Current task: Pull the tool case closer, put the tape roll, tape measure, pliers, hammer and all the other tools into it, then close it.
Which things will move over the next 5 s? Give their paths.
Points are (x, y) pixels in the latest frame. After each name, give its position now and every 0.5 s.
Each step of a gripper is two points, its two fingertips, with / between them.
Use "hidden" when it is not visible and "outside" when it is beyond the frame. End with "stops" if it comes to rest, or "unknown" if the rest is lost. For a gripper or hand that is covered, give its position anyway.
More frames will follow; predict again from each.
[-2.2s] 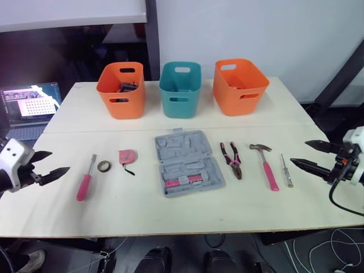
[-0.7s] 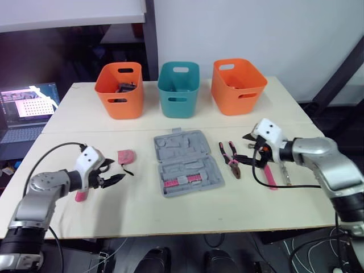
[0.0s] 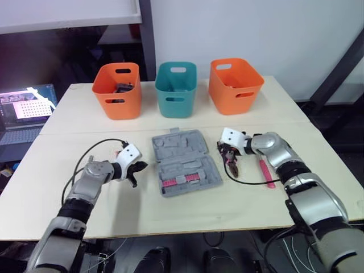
grey tool case: (188, 163) (186, 163) (186, 167) (185, 169) (184, 170) (182, 175) (180, 183) (182, 190) (184, 198) (184, 203) (185, 204)
left gripper: (146, 163)/(148, 164) (159, 162)/(161, 163) (158, 165)/(160, 166) (157, 166)/(159, 167) (156, 167)/(157, 168) (154, 172)/(155, 173) (151, 179)/(153, 180) (152, 186)/(154, 187) (154, 194)/(156, 195) (154, 200)/(155, 201) (155, 200)/(156, 201)
right gripper: (217, 143)/(219, 149) (205, 152)/(207, 153) (206, 158)/(207, 159) (205, 161)/(207, 162) (204, 163)/(205, 163) (203, 168)/(204, 169) (202, 177)/(204, 178) (205, 185)/(206, 185) (208, 190)/(209, 190) (208, 194)/(210, 195) (210, 197)/(212, 197)

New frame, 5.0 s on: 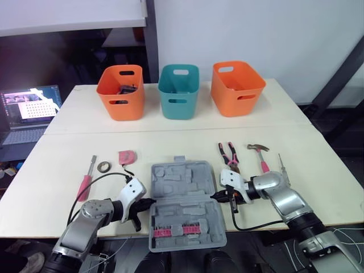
left gripper: (155, 200)/(156, 201) (147, 197)/(149, 199) (98, 183)/(114, 194) (62, 180)/(82, 190) (63, 183)/(85, 192) (78, 174)/(98, 180) (96, 163)/(112, 164) (105, 159)/(118, 159) (106, 158)/(119, 158) (107, 158)/(116, 159) (106, 158)/(111, 160)
right gripper: (210, 197)/(212, 197) (220, 194)/(221, 196) (251, 188)/(246, 201) (286, 184)/(274, 199) (239, 158)/(233, 181) (215, 147)/(212, 173) (202, 142)/(201, 169) (212, 139)/(209, 165) (216, 138)/(212, 162) (219, 138)/(213, 162) (221, 138)/(215, 163)

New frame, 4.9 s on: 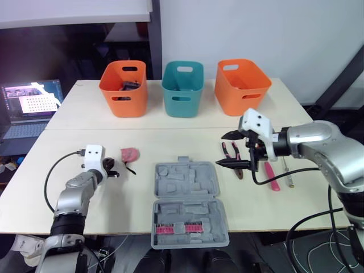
black tape roll: (107, 163) (128, 151) (152, 154) (162, 168) (163, 170) stops
left gripper: (108, 159)/(114, 160) (129, 148)/(133, 151) (154, 150)/(157, 155) (165, 161)/(168, 169) (164, 159)/(167, 172) (158, 159)/(161, 166) (162, 162)/(164, 169) (165, 165)/(168, 172) (109, 170)/(121, 177) (54, 174)/(74, 182) (65, 172)/(84, 178)
right gripper: (221, 138)/(215, 162) (222, 141)/(216, 165) (222, 144)/(215, 169) (220, 147)/(212, 173) (221, 146)/(213, 171) (220, 147)/(212, 172) (220, 147)/(212, 172) (220, 147)/(213, 172) (254, 157)/(243, 176) (288, 166)/(274, 181) (275, 162)/(262, 178)

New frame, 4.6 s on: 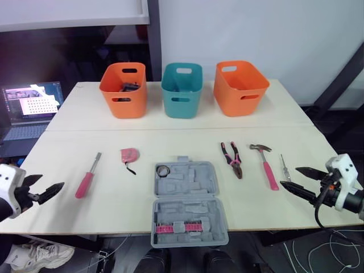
pink tape measure: (129, 155) (129, 155) (129, 155) (129, 155) (129, 160) (129, 165) (134, 183) (134, 193) stops
left gripper: (43, 175)/(64, 183) (70, 172)/(88, 176) (98, 168)/(112, 169) (126, 165)/(136, 163) (129, 169)/(136, 168) (132, 174)/(135, 173) (133, 196)/(135, 195) (128, 206)/(130, 207) (130, 196)/(132, 206) (133, 182)/(134, 203) (136, 180)/(135, 204)
right gripper: (295, 168)/(280, 181) (270, 160)/(258, 177) (244, 151)/(236, 172) (219, 143)/(214, 168) (219, 145)/(215, 170) (219, 147)/(215, 172) (215, 150)/(211, 176) (213, 151)/(210, 176) (213, 154)/(209, 179) (214, 157)/(208, 182) (216, 158)/(209, 183)

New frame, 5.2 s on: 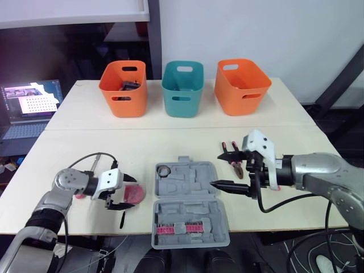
pink tape measure: (134, 194) (134, 193) (155, 167) (165, 167) (175, 167) (213, 182) (235, 202) (240, 204) (241, 204) (241, 204) (242, 195)
left gripper: (137, 181)/(136, 205) (135, 184)/(134, 204) (155, 158)/(154, 179) (160, 158)/(158, 181) (165, 158)/(163, 184) (159, 164)/(157, 193) (151, 185)/(149, 217) (148, 189)/(147, 221) (153, 176)/(155, 204) (151, 183)/(152, 211) (149, 183)/(150, 212)
right gripper: (217, 158)/(210, 183) (216, 156)/(209, 181) (205, 171)/(196, 188) (197, 170)/(191, 181) (190, 168)/(186, 173) (218, 182)/(215, 184) (239, 202)/(236, 203) (248, 202)/(246, 202) (257, 181)/(249, 202) (243, 189)/(241, 214) (238, 185)/(237, 206)

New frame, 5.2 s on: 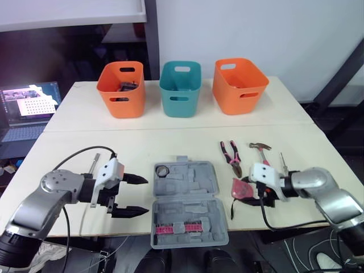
pink tape measure: (242, 189) (212, 160) (203, 170) (200, 171) stops
left gripper: (148, 182)/(150, 210) (142, 180)/(145, 207) (126, 187)/(130, 214) (126, 190)/(129, 218) (130, 190)/(134, 218) (137, 185)/(139, 213) (137, 183)/(140, 211) (136, 181)/(139, 209) (131, 175)/(135, 200) (107, 168)/(117, 188) (55, 180)/(73, 193)
right gripper: (239, 181)/(236, 198) (214, 155)/(210, 169) (208, 163)/(203, 178) (205, 164)/(198, 179) (203, 160)/(198, 175) (199, 156)/(197, 168) (199, 158)/(198, 167) (200, 161)/(198, 167) (210, 159)/(206, 169) (243, 155)/(231, 173) (296, 176)/(276, 189)

